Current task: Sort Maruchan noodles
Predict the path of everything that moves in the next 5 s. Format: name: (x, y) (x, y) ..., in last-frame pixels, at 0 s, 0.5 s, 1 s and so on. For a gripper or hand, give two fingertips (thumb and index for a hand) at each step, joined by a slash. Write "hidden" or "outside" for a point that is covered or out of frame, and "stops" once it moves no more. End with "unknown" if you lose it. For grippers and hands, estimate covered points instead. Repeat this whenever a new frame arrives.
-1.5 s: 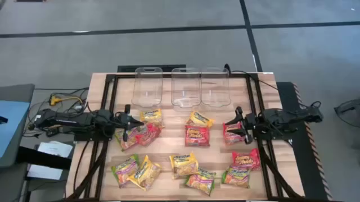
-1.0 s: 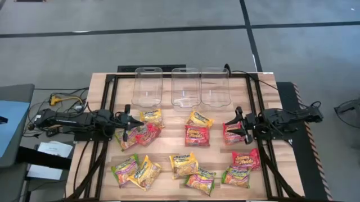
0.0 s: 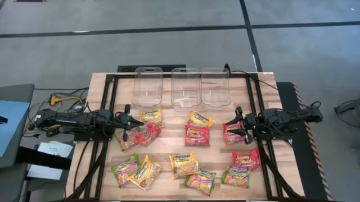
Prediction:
robot's left gripper: (144, 124)/(144, 124) (144, 124)/(144, 124) (144, 123)/(144, 123) (144, 123)/(144, 123) (144, 123)/(144, 123) (144, 122)/(144, 125) (144, 116)/(144, 122) (138, 108)/(138, 114) (138, 109)/(139, 115) (140, 119)/(143, 124) (144, 125)/(148, 130)

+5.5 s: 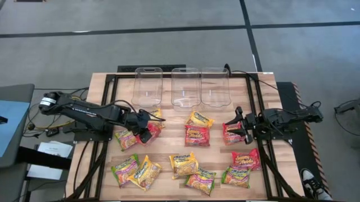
red Saucy Noods packet: (148, 134) (150, 134) (151, 134) (155, 127) (154, 109) (151, 85) (150, 72) (151, 76) (150, 77) (149, 78) (148, 79)
robot's left gripper: (147, 130)/(150, 134) (147, 132)/(151, 136) (149, 133)/(150, 134) (155, 130)/(155, 130) (149, 100)/(149, 100) (142, 77)/(142, 77) (143, 72)/(143, 72) (149, 75)/(149, 75) (149, 76)/(149, 76) (149, 75)/(149, 77) (147, 70)/(147, 73)

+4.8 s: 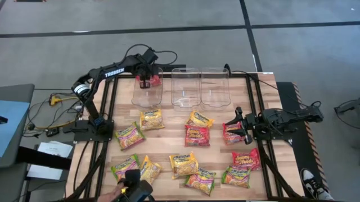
hand on the left: (123, 190)/(123, 181) (129, 195)/(126, 188) outside outside outside outside outside outside outside outside outside
robot's left gripper: (147, 73)/(147, 76) (150, 61)/(151, 64) (166, 69)/(167, 71) (181, 94)/(182, 96) (184, 105)/(184, 107) (181, 104)/(181, 107) (181, 101)/(181, 103) (180, 99)/(181, 101) (169, 105)/(169, 108) stops
robot's right gripper: (227, 131)/(225, 124) (227, 131)/(225, 124) (227, 130)/(225, 123) (228, 127)/(226, 122) (245, 113)/(240, 107) (252, 110)/(247, 101) (238, 131)/(235, 126) (238, 155)/(236, 150) (237, 166)/(236, 160) (234, 172)/(234, 165) (232, 173)/(232, 167)

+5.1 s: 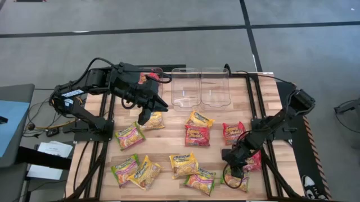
green and pink Maruchan packet: (235, 180) (232, 181) (227, 159) (220, 132) (216, 99) (215, 84) (215, 80) (215, 76) stops
robot's left gripper: (168, 107)/(168, 110) (168, 105)/(168, 109) (168, 104)/(168, 107) (168, 105)/(168, 108) (168, 100)/(168, 103) (164, 87)/(165, 89) (160, 71)/(161, 74) (158, 67)/(159, 70) (156, 70)/(157, 73) (154, 71)/(156, 74) (148, 64)/(153, 71)
robot's right gripper: (232, 173)/(232, 168) (230, 173)/(230, 173) (227, 159)/(227, 159) (223, 133)/(223, 133) (218, 99)/(218, 99) (217, 69)/(217, 69) (216, 72)/(216, 72) (214, 75)/(214, 75) (211, 73)/(211, 69) (212, 69)/(212, 64) (212, 63)/(214, 58)

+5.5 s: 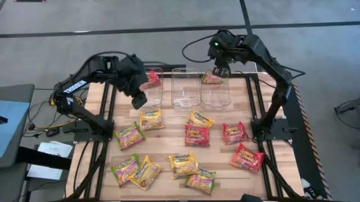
yellow Maruchan packet: (145, 173) (145, 173) (145, 173) (145, 173) (145, 173) (145, 173) (145, 173) (147, 176) (148, 177) (149, 179) (155, 178)
robot's left gripper: (143, 95)/(146, 101) (137, 117)/(141, 123) (138, 139)/(142, 144) (137, 148)/(141, 152) (139, 156)/(142, 160) (140, 157)/(144, 161) (143, 160)/(146, 164) (147, 166)/(150, 170) (147, 168)/(150, 172) (149, 170)/(150, 172) (156, 169)/(156, 169)
robot's right gripper: (217, 61)/(219, 55) (217, 66)/(220, 60) (213, 74)/(215, 68) (209, 82)/(211, 76) (206, 91)/(208, 86) (205, 101)/(207, 95) stops

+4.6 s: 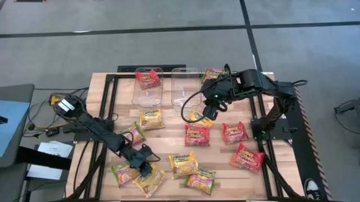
yellow Maruchan packet: (150, 180) (157, 177) (162, 172) (160, 163) (158, 162) (158, 162) (157, 163) (157, 163) (160, 161) (162, 158) (162, 159)
robot's left gripper: (150, 171)/(151, 172) (158, 168)/(158, 168) (165, 166)/(165, 166) (163, 158)/(163, 158) (162, 158)/(162, 158) (162, 158)/(162, 158) (161, 158)/(161, 158) (161, 158)/(161, 158) (164, 156)/(164, 156) stops
robot's right gripper: (204, 102)/(207, 97) (204, 102)/(207, 96) (204, 98)/(206, 92) (206, 90)/(208, 85) (206, 113)/(207, 108) (200, 140)/(200, 135) (191, 157)/(191, 152) (181, 160)/(181, 155) (175, 154)/(175, 148) (169, 155)/(169, 149) (168, 153)/(169, 147)

